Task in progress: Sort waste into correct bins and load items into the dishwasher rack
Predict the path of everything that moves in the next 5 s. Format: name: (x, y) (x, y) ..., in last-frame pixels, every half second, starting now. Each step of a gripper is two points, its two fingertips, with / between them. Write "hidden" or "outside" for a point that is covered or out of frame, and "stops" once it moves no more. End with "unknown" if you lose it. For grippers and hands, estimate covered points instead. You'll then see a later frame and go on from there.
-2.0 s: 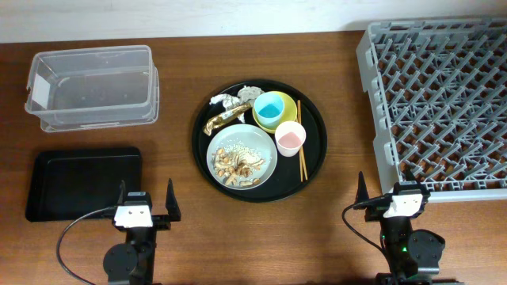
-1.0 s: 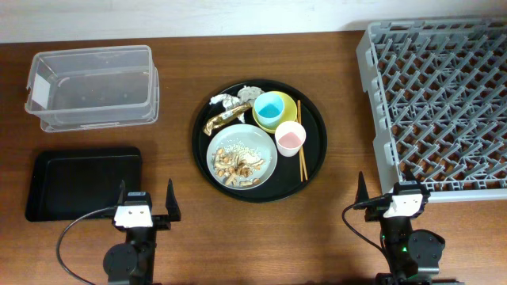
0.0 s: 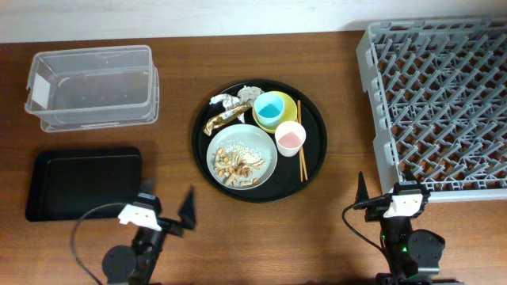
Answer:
crumpled white napkin: (228, 105) (228, 105) (228, 105) (228, 105) (228, 105) (228, 105) (228, 105) (228, 105) (228, 103) (221, 92) (174, 73)
robot's left gripper: (154, 179)/(193, 188) (191, 192)/(215, 237) (167, 143)/(203, 161) (173, 91)/(211, 93) (200, 60)/(237, 65) (204, 96)/(226, 89) (219, 103)/(237, 96) (219, 101)/(231, 96) (224, 105)/(224, 105) (220, 75)/(220, 75) (148, 54)/(148, 54)

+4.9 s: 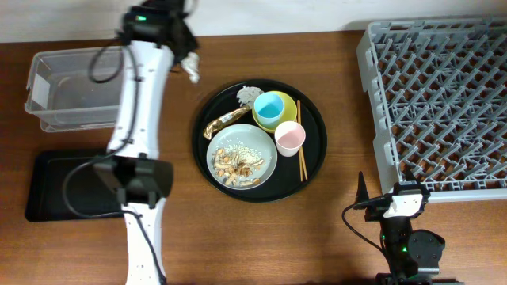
crumpled white napkin: (191, 66) (105, 101) (99, 105) stops
gold foil wrapper: (226, 121) (226, 121) (226, 121) (226, 121) (226, 121) (220, 121) (208, 95) (140, 76) (120, 80) stops
white tissue ball: (250, 95) (250, 95) (250, 95) (250, 95) (250, 95) (247, 93) (241, 93) stops
robot's left gripper: (171, 54)/(171, 54) (73, 78)/(93, 54) (155, 76)/(186, 62) (198, 105)/(229, 110) (210, 113)/(234, 120) (227, 117)/(227, 117) (223, 73)/(223, 73) (116, 62)/(116, 62) (92, 73)/(102, 47) (187, 67)/(213, 54) (232, 96)/(252, 91)

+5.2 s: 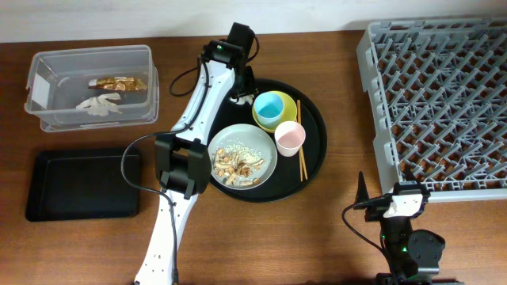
white tissue ball: (241, 95) (240, 94) hidden (108, 85) hidden hidden hidden (111, 85) stops
robot's left gripper: (231, 97)/(250, 91) (236, 97)/(239, 96) (164, 47)/(166, 45) (80, 76)/(105, 48) (82, 77)/(113, 48) (112, 86)/(151, 61) (104, 203)/(145, 173) (107, 220)/(145, 189) (106, 219)/(145, 187) (71, 222)/(110, 183) (66, 232)/(103, 190)

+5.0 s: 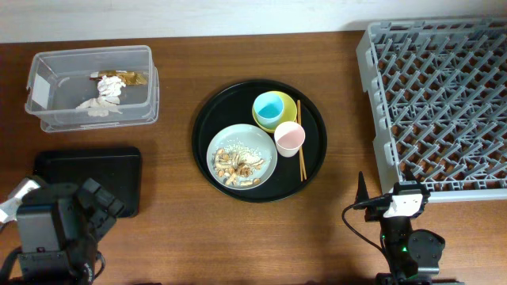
robot's left gripper: (65, 230)/(101, 187) (69, 238)/(106, 196) stops
robot's right gripper: (362, 174)/(405, 170) (340, 182)/(377, 167) (358, 196)/(368, 168) (359, 132)/(398, 129) (275, 145)/(316, 124) (257, 143)/(282, 129) (263, 147)/(282, 138) (270, 142)/(285, 136) (275, 148)/(281, 145) (286, 141)/(286, 141) (429, 69)/(429, 69)

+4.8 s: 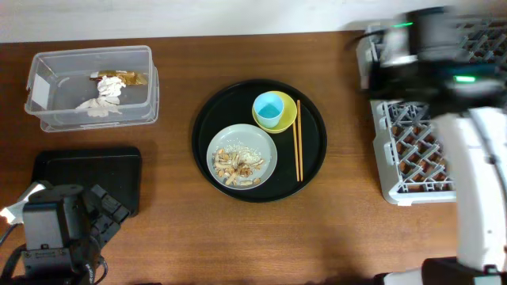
pink cup: hidden (450, 54) (453, 57) (449, 64) (451, 76) (457, 89) (457, 91) stops
robot's right gripper: (378, 79)/(379, 79) (459, 49)/(459, 49) (470, 58)/(469, 58) (462, 66)/(462, 66) (467, 74)/(465, 76) outside (449, 63)/(451, 64) (469, 88)/(470, 90) (487, 36)/(498, 47) (277, 77)/(298, 75) (253, 115)/(264, 111)

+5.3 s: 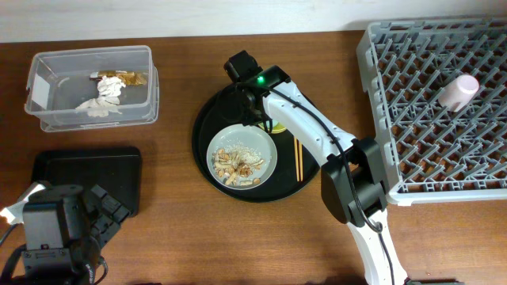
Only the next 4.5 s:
light blue cup: (269, 109) (293, 90) (363, 76) (449, 106) (439, 91) (433, 84) (428, 84) (431, 89) (436, 104) hidden
robot's right gripper: (256, 117)/(264, 114) (258, 108)/(258, 108) (421, 52)/(421, 52) (454, 92)/(454, 92) (444, 78)/(444, 78) (444, 82)/(444, 82) (442, 78)/(442, 79) (446, 88)/(446, 89) (482, 94)/(485, 104) (368, 69)/(388, 77)

